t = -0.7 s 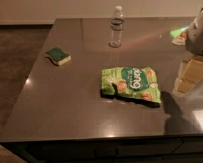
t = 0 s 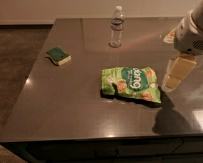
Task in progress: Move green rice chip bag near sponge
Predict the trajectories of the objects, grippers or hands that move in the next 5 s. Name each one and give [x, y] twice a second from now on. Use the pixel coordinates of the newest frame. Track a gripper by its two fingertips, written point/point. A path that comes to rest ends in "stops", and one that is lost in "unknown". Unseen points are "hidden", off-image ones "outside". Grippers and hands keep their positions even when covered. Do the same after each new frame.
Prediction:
green rice chip bag: [131, 84] [131, 84] [131, 84] [131, 84] [130, 84] [129, 83] [125, 81] [114, 73] [103, 65] [94, 60] [87, 58]
robot gripper: [166, 89]/[165, 40] [154, 92]/[152, 46] [141, 95]/[140, 53] [135, 98]/[134, 58] [130, 96]/[130, 65] [126, 91]/[126, 71] [123, 83]/[123, 75] [113, 75]/[114, 68] [102, 67]/[103, 61] [93, 62]/[94, 56] [86, 59]/[87, 53]

